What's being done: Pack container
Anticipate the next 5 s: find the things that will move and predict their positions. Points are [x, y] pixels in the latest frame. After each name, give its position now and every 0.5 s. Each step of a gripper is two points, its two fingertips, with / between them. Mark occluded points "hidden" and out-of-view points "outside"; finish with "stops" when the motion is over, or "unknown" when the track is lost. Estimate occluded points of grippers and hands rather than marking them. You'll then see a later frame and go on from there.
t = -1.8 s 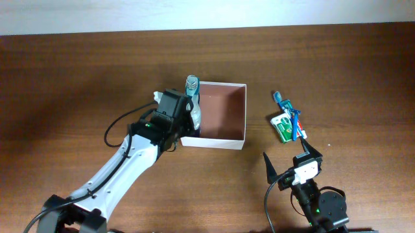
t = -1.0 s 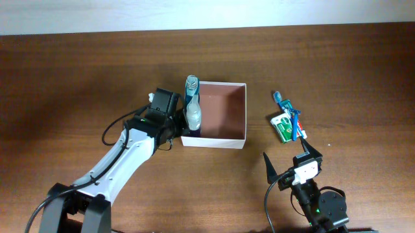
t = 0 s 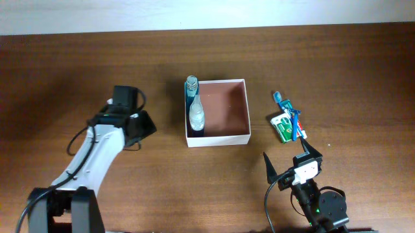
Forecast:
blue razor: [295, 124] [295, 124] [295, 124] hidden [295, 124] [295, 124] [295, 124] [294, 126] [260, 113] [230, 102] [226, 110]
robot's left gripper: [135, 136]/[151, 126] [122, 141]/[147, 123] stops
robot's right gripper: [265, 153]/[296, 140] [265, 153]/[296, 140] [268, 147]/[300, 130] [260, 128]/[291, 120] [296, 124]/[318, 128] [290, 128]/[301, 129] [287, 125]/[295, 125] [291, 127]/[292, 127] [286, 98]/[287, 98] [224, 106]/[224, 106] [223, 111]/[223, 111]

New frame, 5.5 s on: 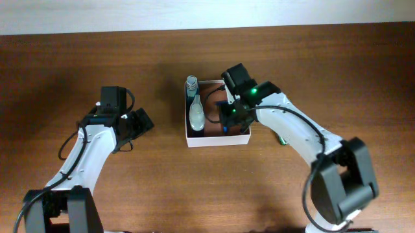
green soap packet: [283, 131] [283, 131] [283, 131] [283, 131] [283, 131] [283, 131] [283, 131] [283, 131] [282, 131] [279, 133] [273, 130]
robot's right gripper: [226, 118]/[237, 116] [286, 121]/[318, 120] [275, 137]/[300, 134] [270, 143]/[291, 138] [265, 133]/[288, 127] [267, 132]/[291, 126] [265, 132]/[291, 128] [261, 134]/[287, 128] [260, 133]/[284, 127] [266, 133]/[280, 129] [268, 133]/[277, 130]

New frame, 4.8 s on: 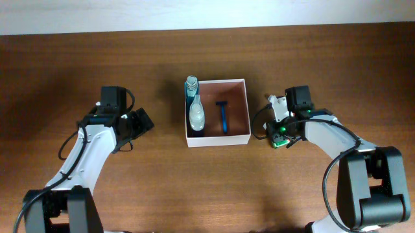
green soap packet: [278, 133] [266, 126] [254, 118] [239, 114] [226, 111] [222, 112] [218, 112] stops
robot's right gripper: [267, 133]/[278, 130] [269, 135]/[277, 133] [255, 115]/[264, 113] [222, 110]/[231, 107] [218, 107]/[227, 106] [216, 108]/[224, 106] [212, 108]/[226, 105] [242, 100]/[260, 96] [287, 110]/[308, 112] [276, 128]/[295, 127] [274, 127]/[293, 125]

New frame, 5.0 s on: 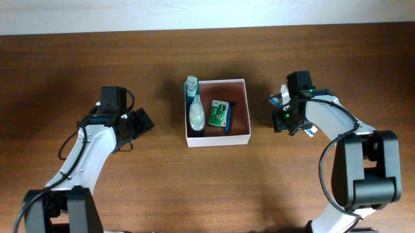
blue and white toothbrush: [290, 116] [290, 116] [290, 116] [290, 116] [290, 116] [290, 118] [285, 121] [280, 122] stops
robot's right gripper: [275, 126]/[293, 125] [269, 130]/[286, 126] [265, 124]/[281, 118] [268, 118]/[284, 112] [272, 121]/[290, 114] [270, 126]/[289, 119] [267, 129]/[284, 124] [257, 130]/[280, 123] [260, 127]/[284, 120] [268, 123]/[287, 118] [276, 122]/[284, 120]

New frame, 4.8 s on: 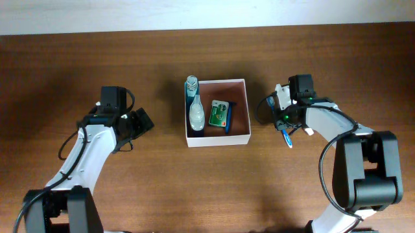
blue and white toothbrush: [280, 122] [281, 122] [282, 122] [283, 122] [282, 119] [279, 101] [249, 95] [228, 103] [228, 108] [230, 111] [232, 113]
robot's right gripper: [273, 122]/[285, 119] [276, 121]/[284, 120] [278, 122]/[282, 121] [280, 121]/[281, 121] [279, 126]/[279, 126] [280, 96]/[281, 96] [238, 91]/[238, 91] [223, 101]/[223, 101] [225, 107]/[226, 107] [227, 111]/[230, 110] [226, 110]/[235, 107]

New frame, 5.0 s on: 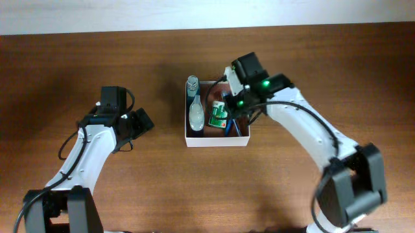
robot's right gripper: [226, 110]/[235, 107] [290, 103]/[309, 103] [291, 123]/[313, 124] [277, 130]/[297, 131] [283, 131]/[303, 133] [288, 125]/[303, 127] [291, 120]/[304, 122] [292, 120]/[304, 122] [286, 118]/[307, 120] [289, 119]/[305, 120] [287, 120]/[302, 120]

